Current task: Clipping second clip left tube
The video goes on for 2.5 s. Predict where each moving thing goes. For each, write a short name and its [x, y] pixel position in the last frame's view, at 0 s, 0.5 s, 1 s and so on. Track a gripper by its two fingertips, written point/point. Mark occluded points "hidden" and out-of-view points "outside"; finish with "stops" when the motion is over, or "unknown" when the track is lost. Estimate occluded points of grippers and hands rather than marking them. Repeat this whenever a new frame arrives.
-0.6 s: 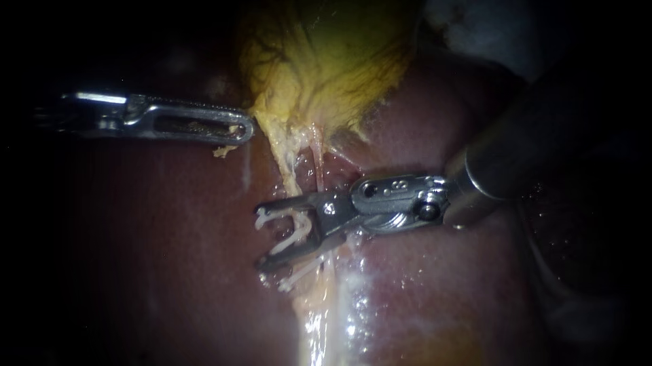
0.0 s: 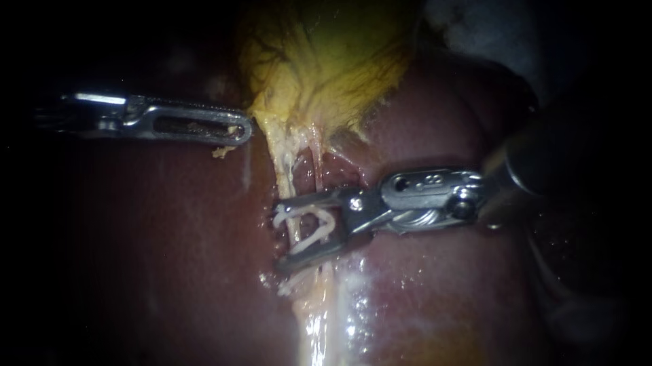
white plastic surgical clip: [310, 226] [337, 223] [319, 235] [302, 246] [289, 258] [283, 263]
right gripper: [276, 207]/[278, 267] [305, 202]/[305, 258] [287, 219]/[288, 271] [269, 236]/[271, 283] [257, 252]/[264, 295] [251, 261]/[253, 285]

